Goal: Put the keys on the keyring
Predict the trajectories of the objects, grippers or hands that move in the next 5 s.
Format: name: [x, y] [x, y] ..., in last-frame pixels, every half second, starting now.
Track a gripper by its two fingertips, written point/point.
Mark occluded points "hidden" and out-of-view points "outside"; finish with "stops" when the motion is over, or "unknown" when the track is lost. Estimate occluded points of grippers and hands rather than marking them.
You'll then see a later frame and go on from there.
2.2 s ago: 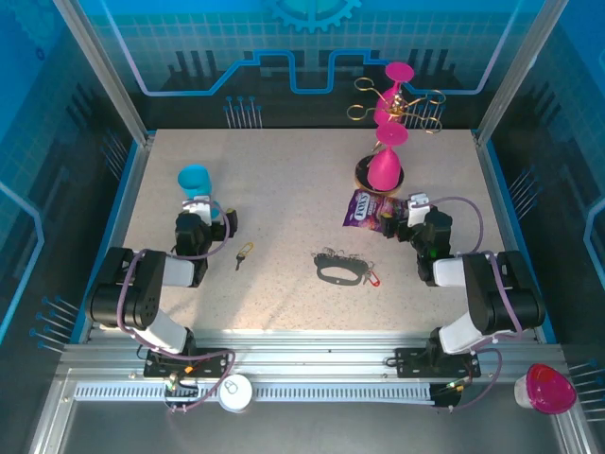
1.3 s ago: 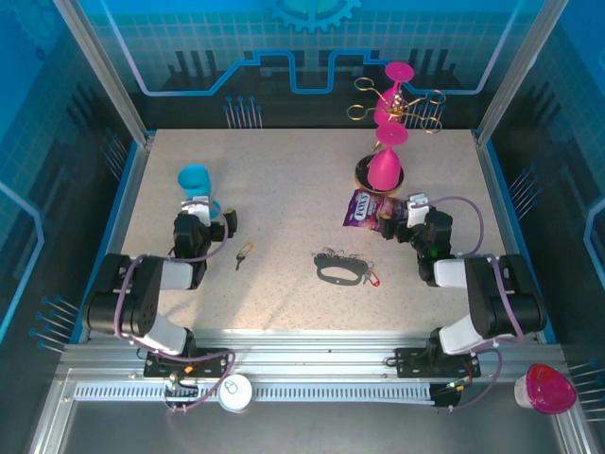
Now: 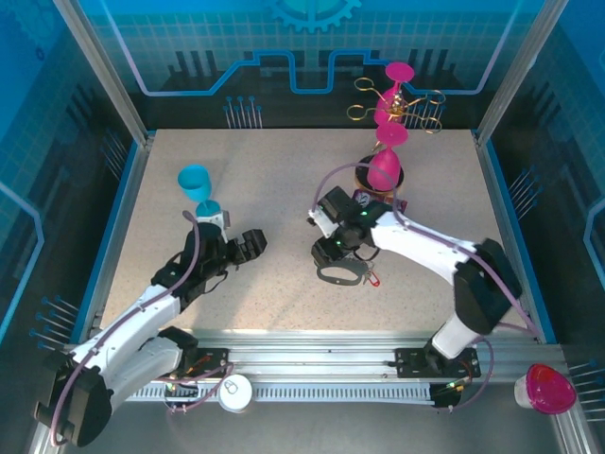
metal key holder plate with rings: [341, 268] [341, 268] [341, 268] [341, 268] [341, 268] [341, 268] [332, 268] [304, 262] [298, 262] [302, 262] [301, 267]
key with red tag: [372, 278] [372, 278] [372, 278] [372, 278] [372, 278] [372, 278] [365, 274] [304, 266] [288, 271] [305, 282] [299, 282]
robot's left gripper: [235, 245]/[262, 236] [230, 257]/[255, 246] [229, 259]/[253, 248] [228, 261]/[252, 249] [227, 262]/[252, 250] [227, 262]/[251, 250] [244, 240]/[264, 242] [283, 224]/[290, 236] [292, 239]/[294, 252] [297, 248]/[298, 255] [299, 251]/[299, 251]
robot's right gripper: [320, 257]/[332, 249] [314, 260]/[322, 254] [312, 261]/[318, 256] [313, 260]/[318, 256] [314, 260]/[318, 256] [316, 258]/[316, 258] [313, 254]/[313, 253] [308, 246]/[309, 245] [308, 246]/[308, 246] [304, 248]/[304, 247] [301, 250]/[301, 250]

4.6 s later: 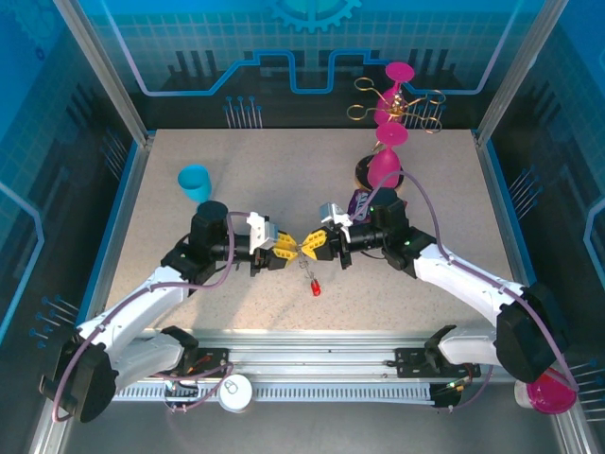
metal key holder plate with rings: [304, 262] [300, 268] [288, 265] [290, 267] [293, 271] [299, 277] [303, 279] [303, 277] [304, 275] [304, 273] [301, 277]
key with red tag: [315, 286] [295, 281] [278, 275] [290, 276] [298, 279] [301, 283] [304, 288] [304, 292] [306, 289] [309, 284] [301, 287]
robot's left gripper: [298, 247]/[298, 255] [298, 251]/[298, 252] [293, 249]/[293, 250] [294, 258]/[294, 258] [294, 258]/[294, 258] [294, 257]/[294, 260] [288, 256]/[292, 269] [299, 254]/[302, 265] [302, 256]/[303, 261] [301, 259]/[301, 259] [299, 262]/[299, 263]
robot's right gripper: [304, 249]/[304, 248] [301, 250]/[301, 250] [312, 253]/[313, 241] [302, 259]/[302, 248] [300, 260]/[300, 253] [299, 258]/[299, 258] [309, 256]/[309, 255] [307, 256]/[307, 256] [305, 258]/[305, 258] [315, 257]/[315, 248] [306, 264]/[306, 256]

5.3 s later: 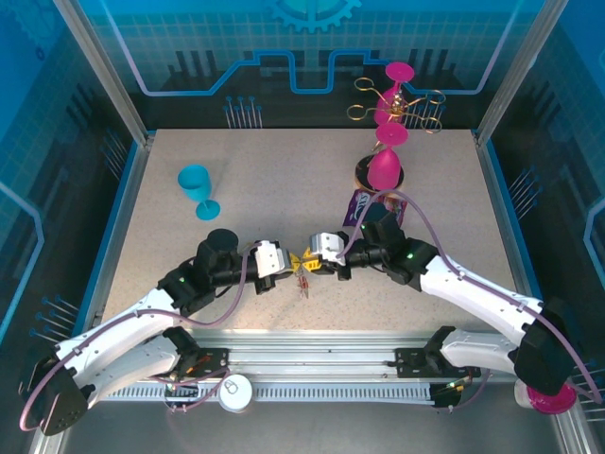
metal key holder plate with rings: [302, 278] [301, 280] [302, 280] [302, 280] [291, 267] [251, 254] [215, 254] [191, 259] [189, 261] [192, 262] [202, 261]
key with yellow tag: hidden hidden hidden hidden hidden [244, 255] [244, 255] [244, 255] [243, 257] [242, 258] [259, 262]
key with red tag: [302, 286] [303, 284] [303, 284] [303, 284] [294, 278] [260, 274] [224, 279] [194, 286] [191, 285] [195, 282] [202, 281]
robot's left gripper: [299, 263]/[299, 263] [299, 264]/[299, 264] [299, 264]/[299, 266] [299, 265]/[299, 265] [289, 251]/[289, 251] [245, 231]/[246, 231] [182, 239]/[182, 239] [172, 247]/[172, 247] stops
robot's right gripper: [305, 264]/[304, 259] [305, 266]/[304, 261] [303, 265]/[303, 264] [302, 265]/[302, 265] [313, 252]/[318, 237] [300, 233]/[309, 226] [262, 254]/[270, 245] [243, 252]/[249, 245] [242, 254]/[247, 248] [240, 257]/[244, 252] [254, 261]/[257, 256]

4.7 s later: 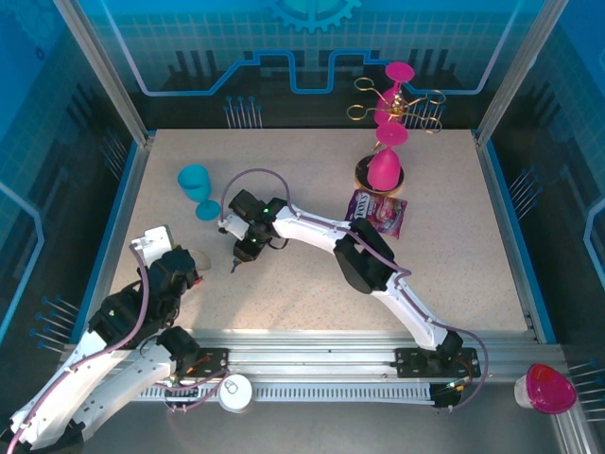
metal key holder plate with rings: [193, 262] [209, 260] [224, 259] [234, 259] [238, 260] [238, 260] [239, 260] [239, 260] [239, 260] [243, 261] [288, 266]
key with yellow tag: [241, 259] [271, 264] [300, 268] [313, 270] [311, 270] [311, 269] [317, 271] [319, 271] [319, 272] [323, 271] [317, 264]
key with red tag: [197, 281] [206, 281] [216, 282] [223, 282] [225, 282] [225, 282] [224, 282] [224, 282] [224, 282] [225, 282] [274, 275]
robot's left gripper: [173, 248]/[173, 248] [175, 247]/[175, 247] [205, 242]/[205, 242] [227, 243]/[227, 243] [229, 244]/[229, 244] [229, 244]/[229, 244] [231, 244]/[231, 244] [231, 244]/[231, 244] [231, 244]/[231, 244] [237, 244]/[237, 244] [280, 251]/[280, 251]
robot's right gripper: [241, 258]/[244, 253] [275, 264]/[279, 258] [311, 267]/[319, 258] [310, 269]/[317, 262] [312, 270]/[316, 267] [314, 268]/[315, 268] [322, 271]/[323, 271] [322, 273]/[324, 272] [323, 274]/[324, 273] [323, 261]/[323, 261] [315, 261]/[315, 260]

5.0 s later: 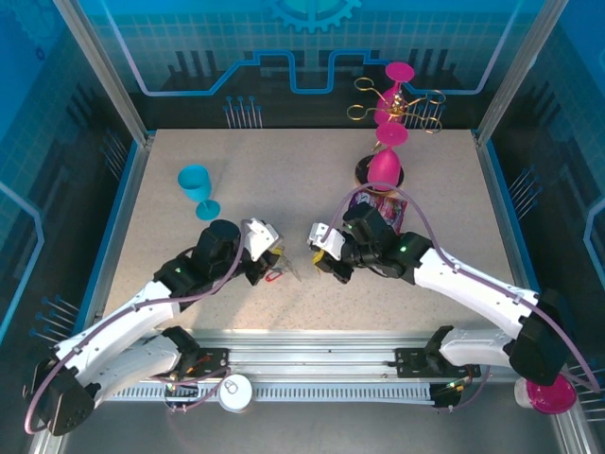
metal key holder plate with rings: [288, 266] [298, 271] [302, 274] stops
key with yellow tag: [317, 264] [311, 267] [307, 266] [307, 263] [308, 262] [306, 264] [303, 265] [304, 267] [306, 270] stops
key with red tag: [274, 275] [282, 278] [285, 280] [285, 280] [286, 280] [291, 281] [297, 282] stops
robot's left gripper: [280, 251]/[280, 251] [296, 263]/[296, 263] [300, 262]/[300, 262] [300, 263]/[300, 263] [299, 264]/[299, 264] [299, 259]/[299, 259] [300, 258]/[300, 258] [301, 261]/[301, 261] [302, 262]/[302, 262] [297, 257]/[301, 265] [297, 259]/[300, 267]
robot's right gripper: [315, 261]/[315, 260] [308, 264]/[308, 264] [305, 262]/[305, 262] [305, 257]/[305, 256] [307, 257]/[307, 257] [308, 257]/[313, 248] [323, 260]/[327, 247] [312, 260]/[313, 250] [305, 264]/[305, 258] [307, 263]/[307, 263] [309, 262]/[309, 262]

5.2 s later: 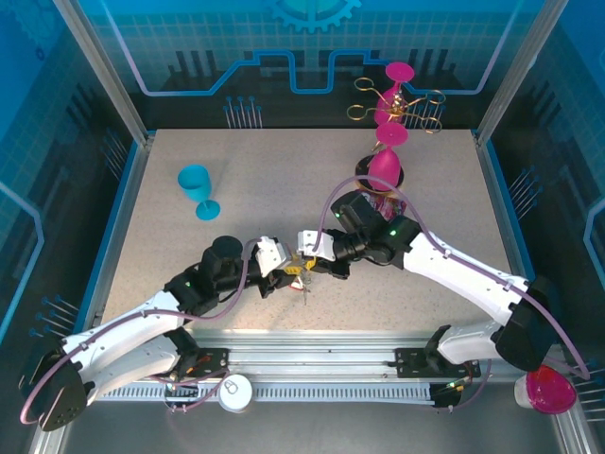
key with yellow tag: [306, 276] [302, 275] [302, 270] [301, 269] [301, 268] [300, 266] [299, 266] [298, 267] [298, 268] [311, 270] [303, 274]
key with red tag: [297, 287] [296, 286] [301, 283] [300, 281] [300, 281] [300, 281] [300, 281] [297, 281] [300, 284] [322, 284] [303, 289]
robot's left gripper: [298, 260]/[301, 268] [301, 267]/[301, 267] [301, 262]/[301, 262] [300, 262]/[300, 262] [299, 259]/[300, 259] [299, 256]/[299, 256] [299, 256]/[299, 256] [299, 256]/[299, 256] [300, 258]/[300, 258] [302, 261]/[302, 261] [303, 264]/[303, 264]
robot's right gripper: [308, 265]/[308, 265] [309, 270]/[309, 257] [324, 267]/[329, 252] [314, 272]/[317, 256] [306, 270]/[307, 266] [307, 277]/[307, 275] [310, 272]/[313, 257] [304, 260]/[306, 256] [306, 264]/[306, 264] [318, 262]/[320, 250] [310, 264]/[310, 254]

